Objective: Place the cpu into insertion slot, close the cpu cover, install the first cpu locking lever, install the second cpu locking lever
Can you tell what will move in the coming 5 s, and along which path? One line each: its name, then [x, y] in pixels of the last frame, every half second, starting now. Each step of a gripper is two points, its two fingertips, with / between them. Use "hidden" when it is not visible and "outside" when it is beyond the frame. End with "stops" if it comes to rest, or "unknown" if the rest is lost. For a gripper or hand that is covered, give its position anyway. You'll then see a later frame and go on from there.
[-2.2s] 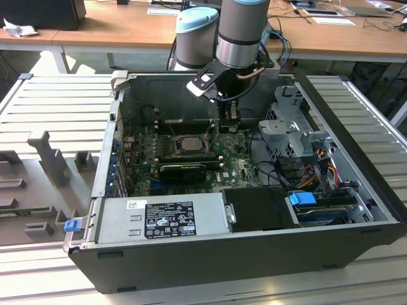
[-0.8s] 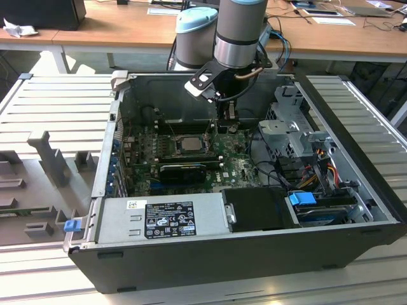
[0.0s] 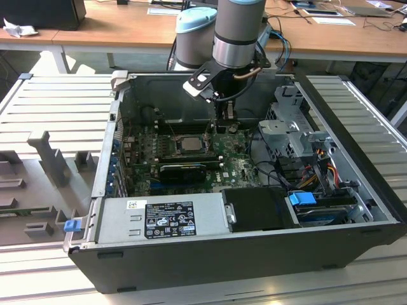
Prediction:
metal cpu cover: [207, 135] [206, 135] [202, 137] [195, 142] [192, 144] stops
gripper: [220, 133]/[220, 133] [218, 133]/[218, 133] [216, 133]/[216, 133] [214, 133]/[214, 133] [211, 134]/[211, 133] [208, 134]/[207, 134] [204, 134]/[204, 134] [199, 134]/[199, 134] [196, 134]/[196, 134] stops

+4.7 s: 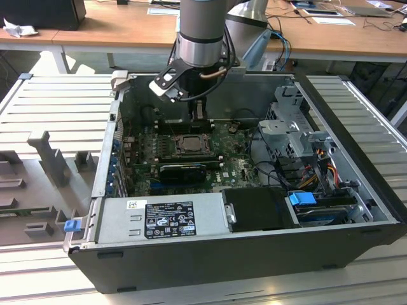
gripper: [195, 134]/[195, 133] [195, 133]/[195, 133] [195, 131]/[195, 131] [195, 130]/[195, 129] [195, 127]/[195, 127] [195, 125]/[195, 125] [196, 120]/[196, 120] stops

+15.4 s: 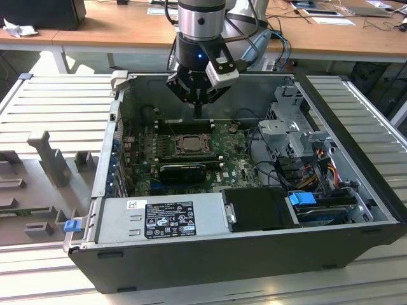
gripper: [198, 118]/[197, 118] [196, 118]/[196, 118] [196, 118]/[195, 118] [193, 118]/[193, 118] [189, 119]/[189, 119] [183, 119]/[183, 119] [179, 122]/[179, 122] [174, 123]/[174, 123] [171, 123]/[171, 123] [168, 124]/[168, 124] [163, 124]/[163, 124]

